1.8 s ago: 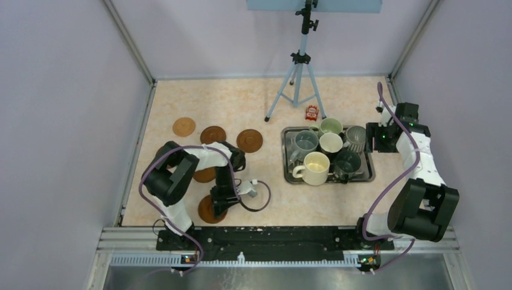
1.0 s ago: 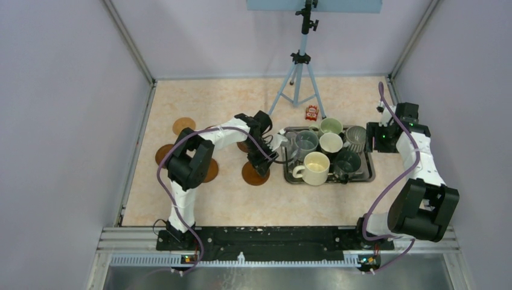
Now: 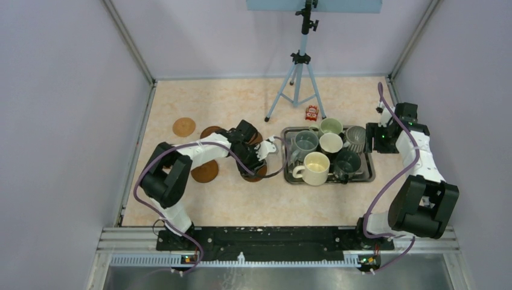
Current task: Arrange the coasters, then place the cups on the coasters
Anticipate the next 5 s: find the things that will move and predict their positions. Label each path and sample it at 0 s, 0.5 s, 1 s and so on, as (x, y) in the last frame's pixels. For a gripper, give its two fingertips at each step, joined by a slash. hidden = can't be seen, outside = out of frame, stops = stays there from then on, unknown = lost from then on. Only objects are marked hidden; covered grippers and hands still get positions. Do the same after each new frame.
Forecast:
brown wooden coaster: (253, 169) (242, 173) stops
robot's left gripper: (251, 171)/(253, 178) (243, 176)/(246, 183) (245, 179)/(247, 186) (243, 171)/(246, 179) (241, 122)/(248, 129) (247, 118)/(256, 123) (251, 128)/(258, 132) (251, 134)/(258, 140) (232, 102)/(245, 113) (241, 122)/(250, 138) (281, 170)/(283, 185)
robot's right gripper: (365, 150)/(380, 151) (365, 150)/(380, 151) (365, 150)/(380, 151) (365, 150)/(380, 151) (364, 150)/(379, 151) (364, 149)/(379, 151) (364, 149)/(379, 151) (364, 150)/(379, 151) (365, 136)/(380, 137) (358, 140)/(375, 138) (383, 158)/(404, 156)

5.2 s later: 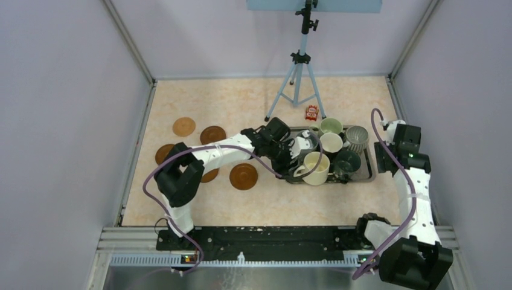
cream yellow mug: (314, 168) (315, 169) (315, 171) (311, 171) (274, 147) (240, 126) (246, 135) (248, 139) stops
robot's left gripper: (290, 167)/(293, 180) (298, 172)/(301, 181) (301, 173)/(302, 176) (298, 174)/(299, 177) (266, 128)/(268, 130) (232, 138)/(234, 140) (238, 142)/(240, 144) (239, 144)/(241, 146) (239, 148)/(241, 150) (238, 143)/(245, 152) (240, 123)/(251, 137)
robot's right gripper: (387, 167)/(409, 165) (395, 173)/(418, 172) (393, 160)/(415, 159) (388, 151)/(409, 150) (377, 144)/(398, 145) (371, 145)/(390, 147) (370, 148)/(389, 150) (371, 149)/(390, 151) (372, 149)/(392, 151) (377, 150)/(398, 153) (381, 154)/(403, 158)

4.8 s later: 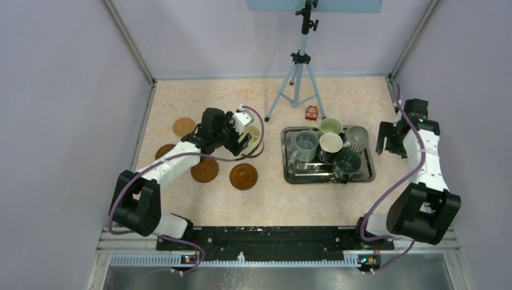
grey-blue mug: (305, 146) (305, 146) (305, 146) (305, 144) (305, 144) (305, 141) (294, 124) (260, 93) (227, 108) (208, 120) (209, 125)
robot's left gripper: (236, 132)/(247, 146) (276, 134)/(284, 151) (286, 149)/(296, 162) (290, 152)/(298, 161) (292, 154)/(294, 156) (290, 152)/(292, 154) (291, 135)/(293, 138) (252, 107)/(255, 109) (203, 121)/(206, 122) (200, 130)/(203, 131) (201, 135)/(203, 136)

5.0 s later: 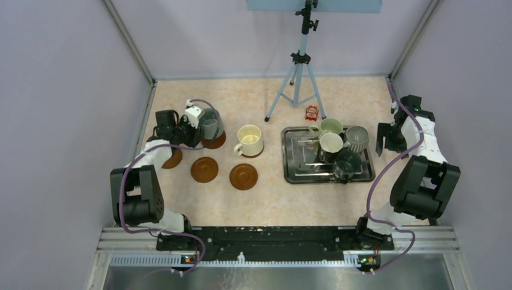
robot's left gripper: (201, 135)/(203, 136) (202, 138)/(204, 139) (202, 142)/(204, 144) (200, 140)/(206, 144) (201, 142)/(206, 146) (202, 143)/(207, 146) (197, 133)/(206, 140) (195, 142)/(200, 147) (197, 145)/(201, 148) (194, 143)/(203, 149) (217, 122)/(226, 134)

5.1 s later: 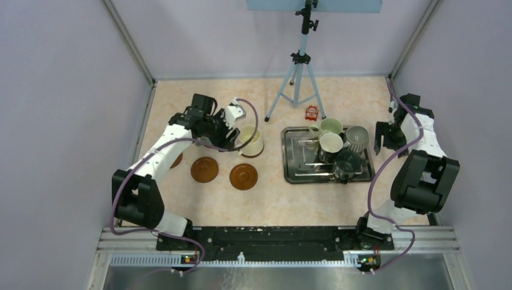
robot's left gripper: (225, 134)/(233, 146) (229, 149)/(236, 157) (232, 150)/(235, 153) (232, 150)/(235, 153) (227, 132)/(242, 146) (257, 114)/(269, 130) (299, 124)/(302, 142) (306, 124)/(307, 141) (314, 129)/(313, 140) (315, 133)/(315, 136) (306, 136)/(306, 138)
robot's right gripper: (378, 154)/(398, 156) (378, 153)/(398, 156) (378, 153)/(398, 156) (378, 153)/(398, 156) (376, 152)/(398, 155) (371, 140)/(394, 142) stops

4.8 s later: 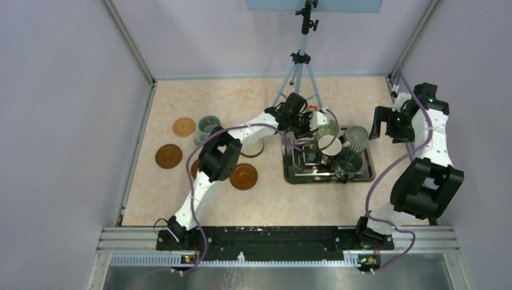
light green mug: (326, 131) (314, 135) (305, 124) (227, 80) (169, 103) (176, 112) (178, 118) stops
robot's left gripper: (312, 134)/(312, 136) (299, 140)/(300, 142) (291, 130)/(292, 132) (218, 92)/(220, 93) (165, 115)/(167, 116) (169, 123)/(171, 124) (172, 129)/(173, 130) (171, 129)/(172, 130) (167, 126)/(176, 132) (157, 97)/(171, 109) (198, 89)/(208, 106)
robot's right gripper: (370, 138)/(392, 142) (369, 137)/(391, 141) (368, 137)/(390, 140) (367, 135)/(387, 139) (366, 134)/(386, 138) (367, 136)/(387, 139) (368, 138)/(388, 141) (369, 138)/(389, 141) (369, 138)/(389, 141) (370, 129)/(389, 131) (365, 128)/(381, 132)

